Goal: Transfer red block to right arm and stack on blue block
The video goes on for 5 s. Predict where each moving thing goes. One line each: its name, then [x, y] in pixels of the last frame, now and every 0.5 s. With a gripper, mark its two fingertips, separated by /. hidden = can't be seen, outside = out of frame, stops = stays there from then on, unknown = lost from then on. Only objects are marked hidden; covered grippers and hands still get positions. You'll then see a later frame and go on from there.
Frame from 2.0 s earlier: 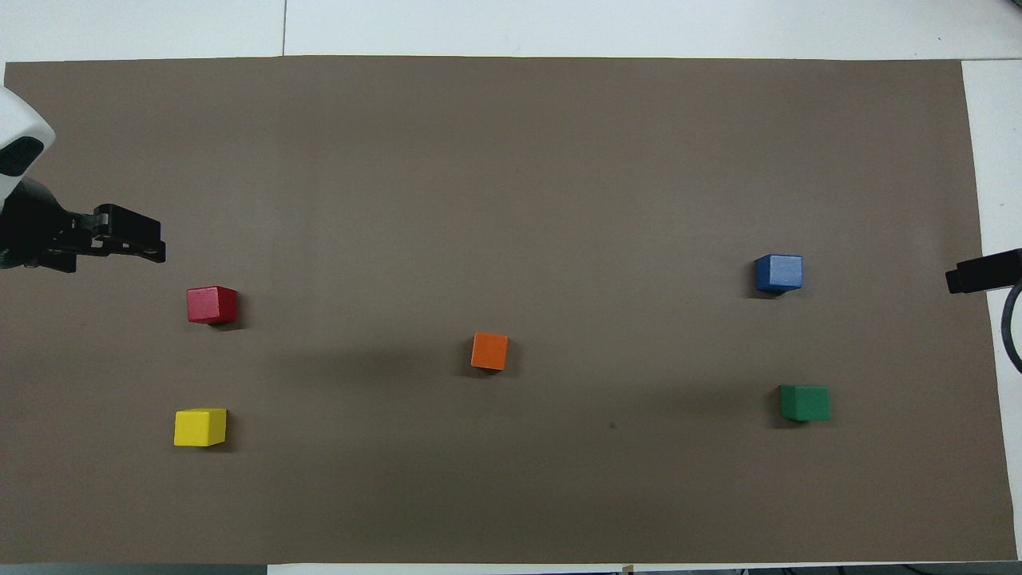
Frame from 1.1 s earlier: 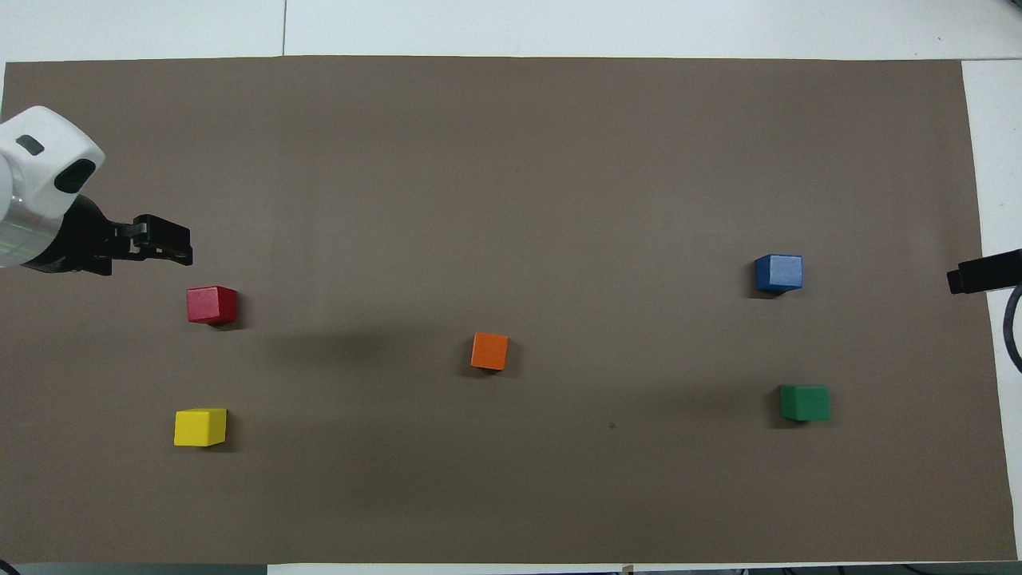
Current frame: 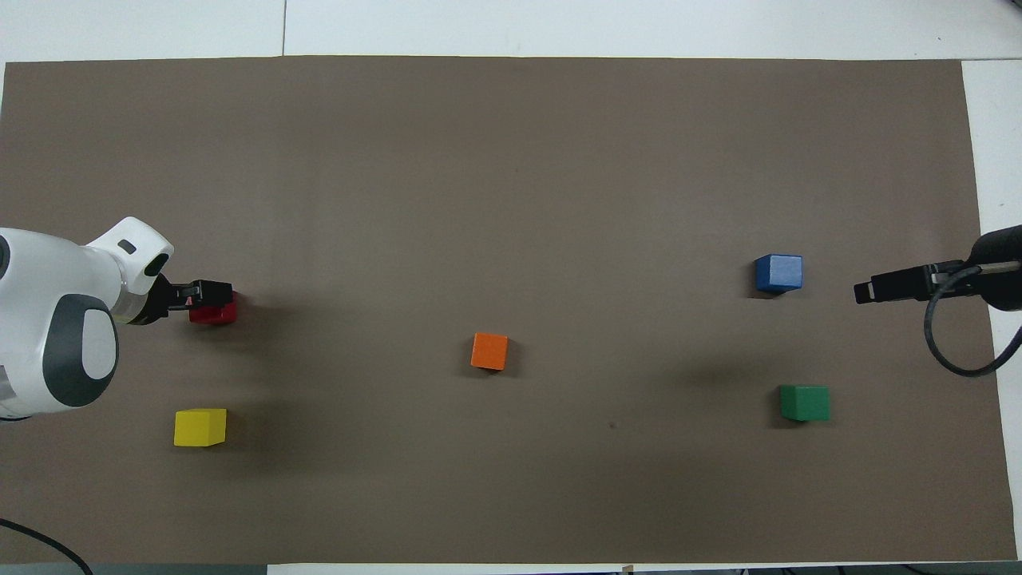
red block: [212, 305] [214, 307] [224, 311] [222, 307] [236, 297] [292, 295] [401, 298] [460, 280] [512, 327] stops
robot's left gripper: [220, 297]/[163, 306] [226, 298]/[170, 307] [244, 307]/[189, 315] [243, 308]/[211, 312] [247, 288]/[213, 299] [308, 287]/[280, 320] [418, 261]/[414, 312] [479, 256]/[487, 305] [525, 299]/[535, 347] stops
robot's right gripper: [925, 287]/[862, 292] [849, 279]/[821, 282] [773, 281]/[770, 284] [689, 300]/[707, 299] [644, 314]/[683, 304] [620, 319]/[661, 308] [587, 315]/[630, 304] [531, 323]/[574, 317] [487, 329]/[530, 319] [484, 331]/[513, 324] [484, 332]/[512, 326]

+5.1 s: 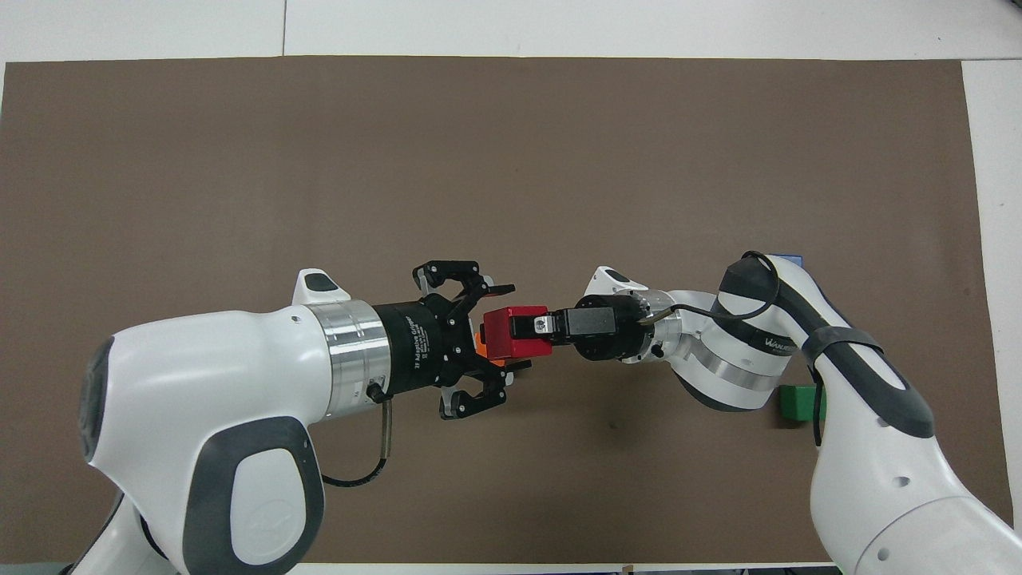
red block: [516, 332] [537, 318] [581, 291] [712, 288] [808, 268] [823, 249] [801, 248] [787, 262] stops
robot's left gripper: [508, 288]/[524, 356] [332, 267]/[338, 351] [205, 269]/[155, 326] [168, 233]/[89, 256] [176, 238]/[96, 259] [203, 250]/[119, 266] [181, 241]/[102, 263] [180, 232]/[98, 253] [174, 241]/[91, 247] [167, 240]/[84, 242] [168, 238]/[84, 241]
robot's right gripper: [485, 332]/[511, 326] [486, 328]/[512, 322] [552, 294]/[561, 284] [696, 292]/[684, 290] [812, 262]/[779, 267] [845, 246]/[807, 247] [815, 244]/[779, 241] [800, 259]/[766, 257] [800, 259]/[766, 257] [817, 257]/[759, 252] [875, 207]/[806, 209]

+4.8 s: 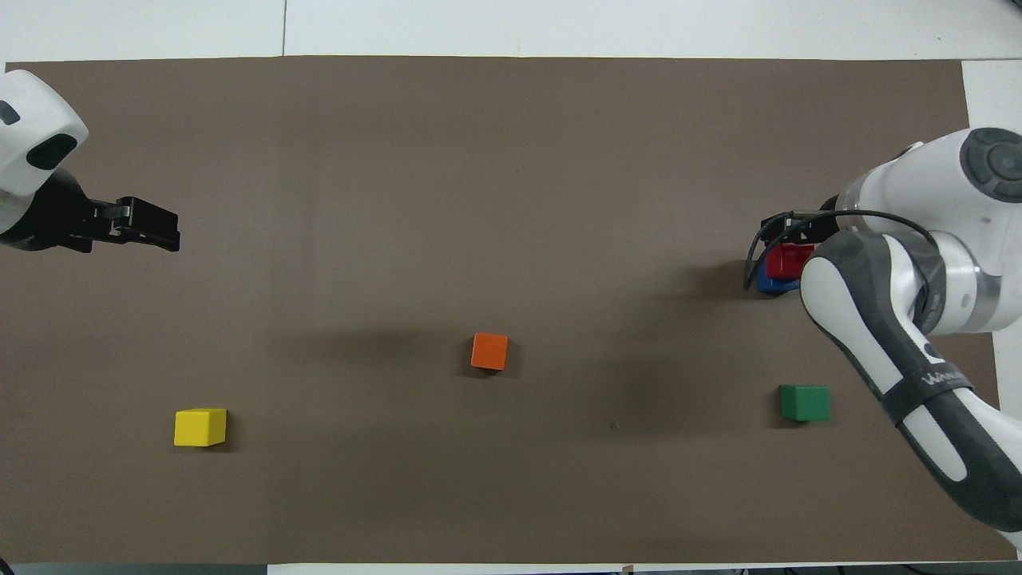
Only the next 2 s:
robot's right gripper: [834, 240]/[772, 236] [930, 201]/[853, 211] outside/[943, 259] outside/[946, 270] outside/[957, 295]

